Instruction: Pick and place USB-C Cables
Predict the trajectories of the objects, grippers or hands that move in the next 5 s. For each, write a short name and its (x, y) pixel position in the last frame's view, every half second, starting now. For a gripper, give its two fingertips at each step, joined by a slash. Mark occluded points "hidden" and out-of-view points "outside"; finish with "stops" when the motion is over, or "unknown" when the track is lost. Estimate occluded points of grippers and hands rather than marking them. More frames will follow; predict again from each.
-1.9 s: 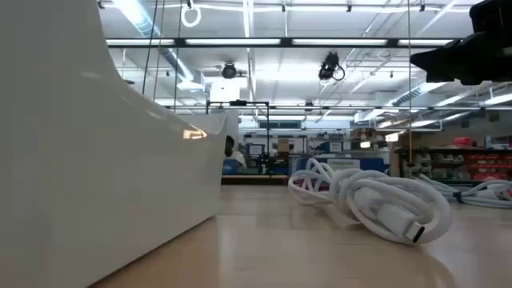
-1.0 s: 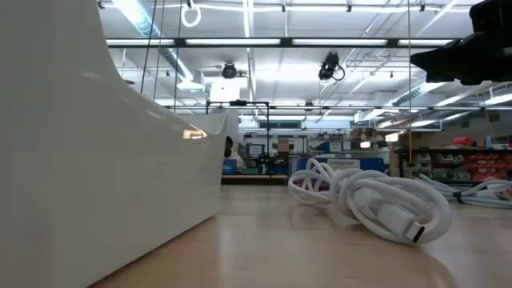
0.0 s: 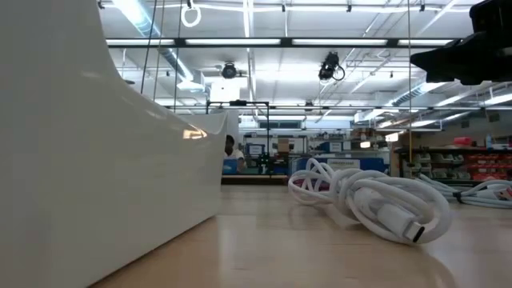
robot's right gripper: (410, 60)/(409, 60) (410, 60)/(409, 61) (410, 46)/(409, 47) (407, 12)/(406, 13) outside outside (306, 63)/(306, 64) (313, 127)/(321, 133) (315, 166)/(322, 166) (332, 190)/(335, 187) (337, 190)/(338, 190)

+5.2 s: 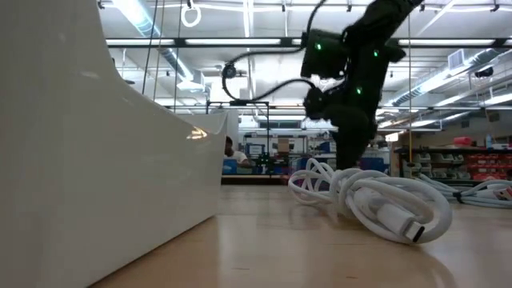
red braided cable: (326, 174) (282, 100) hidden hidden hidden hidden (107, 2) (138, 31) (142, 46) (124, 42) hidden
robot's right gripper: (336, 175)/(336, 175) (275, 66)/(275, 67) outside outside outside outside outside (138, 0)/(139, 2) (135, 25)/(138, 28) outside/(122, 21) outside

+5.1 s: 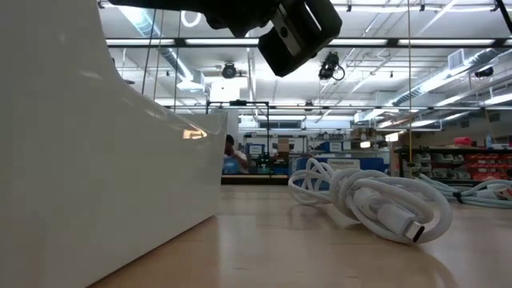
white knotted cable: (371, 201) (371, 201) (371, 201) (371, 201) (369, 174) (367, 140) hidden hidden hidden hidden (98, 29)
robot's right gripper: outside (186, 4)/(244, 52) (294, 39)/(346, 67) (306, 128)/(359, 145) (321, 201)/(366, 206) (336, 195)/(342, 196) (212, 2)/(218, 7) outside outside outside outside/(71, 9)

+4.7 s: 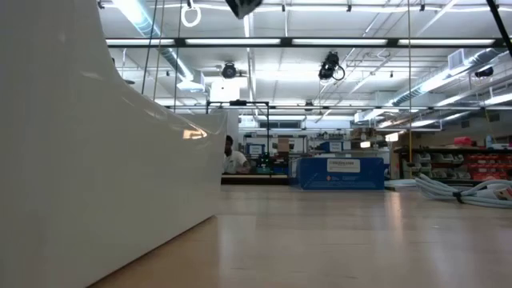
white knotted cable: hidden (98, 29) (96, 53) hidden hidden hidden hidden hidden hidden hidden hidden
robot's right gripper: outside (71, 34)/(81, 44) (68, 88)/(79, 97) (35, 70)/(70, 102) (29, 48)/(79, 93) (158, 23)/(203, 57) (350, 68)/(370, 77) (345, 73)/(361, 82) (295, 39)/(310, 49) (377, 51)/(386, 57) (407, 119)/(420, 124)

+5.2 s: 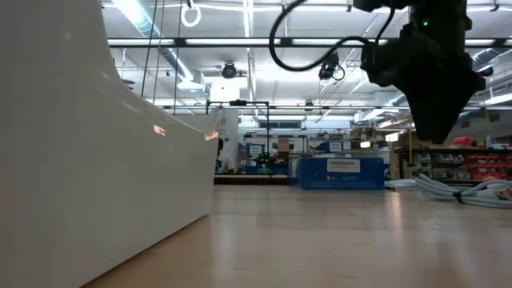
pale grey cable with black tie: (470, 193) (470, 193) (470, 193) (470, 193) (450, 163) (357, 62) hidden hidden hidden hidden hidden
robot's right gripper: (422, 141)/(435, 144) (419, 171)/(433, 170) (422, 190)/(434, 188) (425, 189)/(426, 189) (407, 161)/(408, 161) (332, 67)/(333, 68) outside outside outside outside outside

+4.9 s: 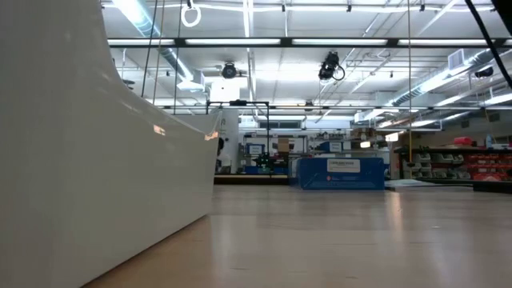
white plastic bin: (96, 148) (96, 148) (96, 148) (96, 148) (105, 148) (111, 148) stops
robot's right gripper: outside outside outside (105, 74)/(100, 71) (129, 151)/(121, 146) (138, 142)/(98, 116) outside outside outside outside outside

